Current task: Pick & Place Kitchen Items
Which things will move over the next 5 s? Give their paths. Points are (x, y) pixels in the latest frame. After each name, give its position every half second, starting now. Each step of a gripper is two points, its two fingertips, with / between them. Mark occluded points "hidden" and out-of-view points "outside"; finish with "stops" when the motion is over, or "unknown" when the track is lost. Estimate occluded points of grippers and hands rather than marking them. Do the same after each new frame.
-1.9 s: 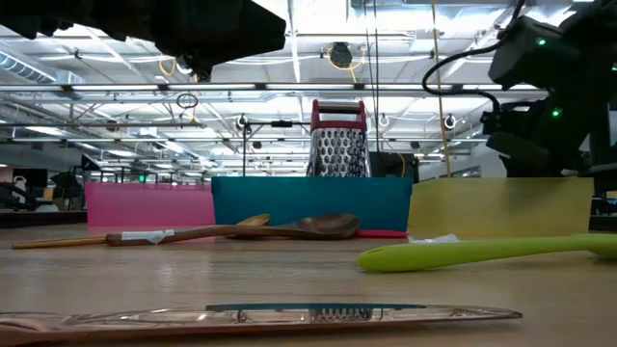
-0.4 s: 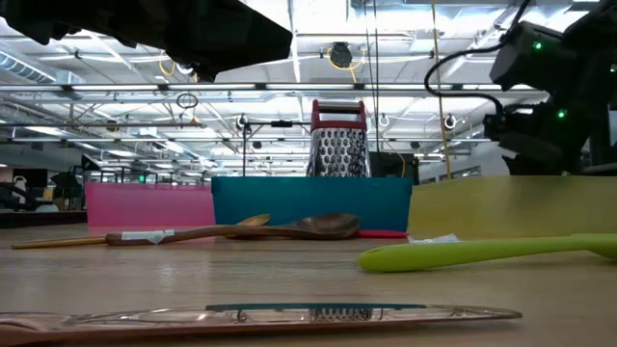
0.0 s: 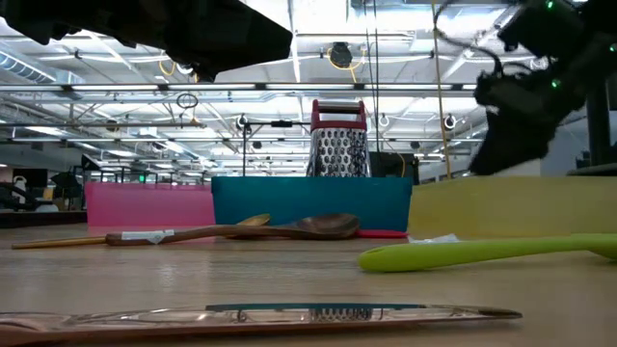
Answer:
copper table knife: (241, 322) (241, 322) (241, 322) (241, 322) (241, 322) (236, 317) (232, 313) (234, 313) (265, 315) (275, 305) (307, 281)
robot's left gripper: (289, 49)/(290, 39) (280, 69)/(282, 58) (239, 25)/outside outside (57, 111)/outside outside outside outside outside (142, 331)/(130, 344) (239, 285)/(236, 293)
robot's right gripper: (468, 175)/(475, 181) (440, 91)/(433, 107) (456, 31)/(433, 57) (453, 34)/(428, 61) (453, 34)/(429, 61) (449, 14)/(425, 45) (448, 9)/(424, 40) (444, 36)/(420, 62) (418, 121)/(380, 143) (474, 213)/(405, 225) (514, 316)/(432, 295)

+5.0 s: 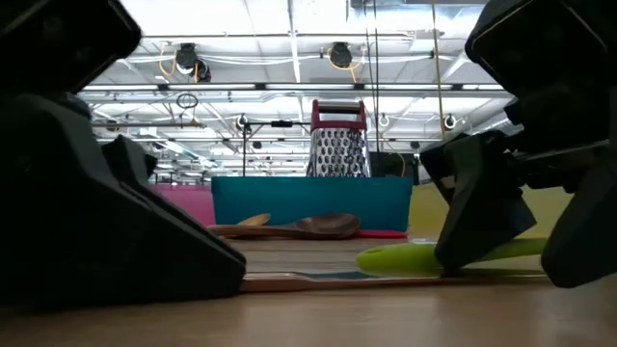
copper table knife: (307, 281) (315, 272) (324, 262) (335, 253) (348, 245) (361, 237) (375, 231) (375, 247) (376, 253) (400, 200) (413, 107)
robot's left gripper: (239, 285)/(236, 293) (251, 280)/(247, 288) (277, 256)/(275, 263) (314, 219)/(315, 224) (313, 220)/(314, 225) (313, 221)/(314, 227) (324, 216)/(325, 224) (326, 214)/(326, 222) (326, 204)/(327, 212) (322, 89)/(324, 90) outside
robot's right gripper: (514, 316)/(432, 295) (482, 317)/(414, 286) (476, 321)/(428, 300) (473, 323)/(431, 305) (457, 295)/(425, 287) (454, 283)/(419, 284) (426, 278)/(411, 283) (413, 280)/(412, 281) (419, 280)/(419, 281) (426, 211)/(426, 211) (425, 112)/(425, 112)

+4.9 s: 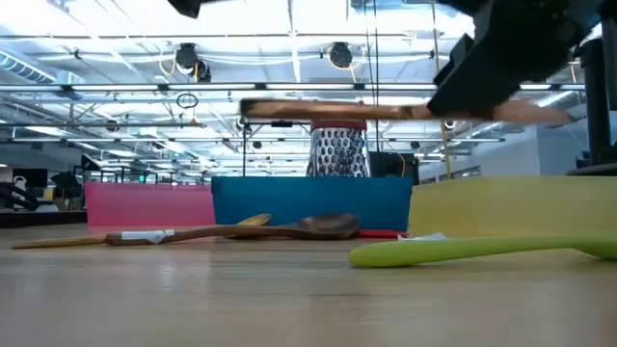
copper table knife: (405, 111) (443, 92) (485, 135) hidden hidden hidden hidden hidden hidden hidden hidden
robot's left gripper: outside outside outside outside outside (253, 19)/(253, 16) (252, 65)/(258, 55) (120, 167)/(114, 151) outside outside outside
robot's right gripper: (423, 124)/(423, 124) (444, 90)/(444, 90) (482, 136)/(482, 136) (510, 192)/(510, 192) (496, 209)/(499, 209) (481, 198)/(489, 198) (441, 131)/(449, 136) (432, 105)/(437, 113) stops

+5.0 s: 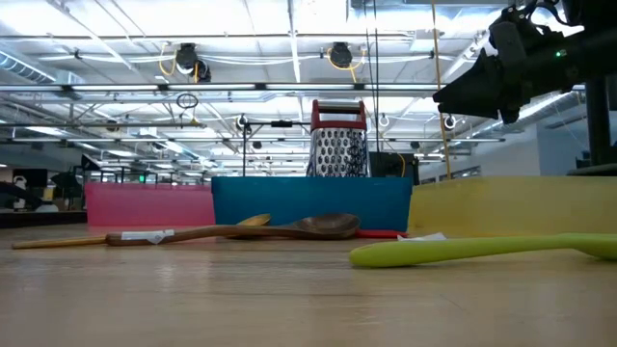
copper table knife: hidden hidden hidden hidden hidden hidden hidden (15, 235) (26, 233) (41, 232) (61, 232)
robot's right gripper: (432, 104)/(437, 113) (432, 104)/(437, 113) (432, 103)/(436, 113) (432, 103)/(436, 113) (432, 103)/(436, 113) (432, 102)/(435, 112) (432, 99)/(434, 110) (434, 94)/(432, 107) (427, 98)/(421, 113) (406, 92)/(397, 109) (326, 75)/(319, 88)

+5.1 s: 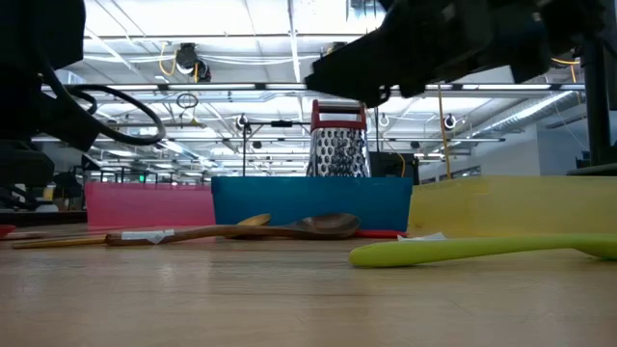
robot's left gripper: outside outside (73, 187)/(84, 192) (35, 226)/(48, 228) (45, 239)/(58, 242) (59, 246)/(71, 247) (66, 247)/(71, 247) (83, 241)/(87, 240) (101, 218)/(102, 218) (91, 233)/(101, 232) (94, 228)/(106, 226)
robot's right gripper: (309, 88)/(303, 98) (279, 115)/(277, 121) (280, 116)/(277, 122) (279, 114)/(277, 120) (275, 100)/(273, 109) (274, 98)/(273, 106) (273, 93)/(272, 102) stops

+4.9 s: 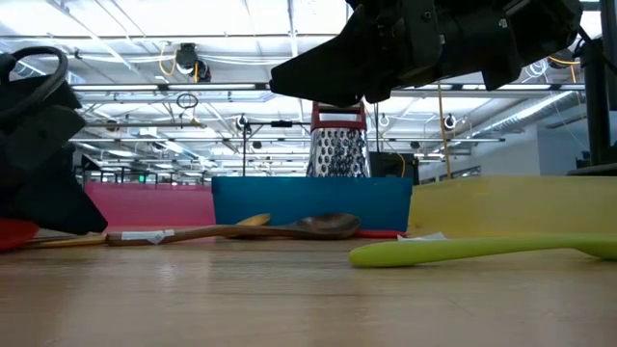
copper table knife: (72, 234) (72, 234) (72, 234) (75, 232) (77, 232) (77, 232) (78, 232) (79, 232) (79, 232) (81, 232) (89, 216)
robot's left gripper: (92, 230)/(105, 228) (89, 234)/(101, 233) (75, 251)/(84, 252) (83, 244)/(89, 246) (84, 247)/(89, 249) (83, 249)/(86, 250) (80, 249)/(84, 251) (77, 249)/(82, 253) (82, 246)/(84, 247) (74, 242)/(75, 243) (76, 223)/(76, 224)
robot's right gripper: (271, 93)/(270, 100) (271, 93)/(270, 100) (271, 92)/(270, 101) (271, 92)/(270, 101) (271, 92)/(270, 101) (271, 92)/(270, 100) (271, 93)/(270, 100) (271, 93)/(270, 100) (271, 93)/(270, 100) (271, 93)/(270, 100) (274, 107)/(273, 112)

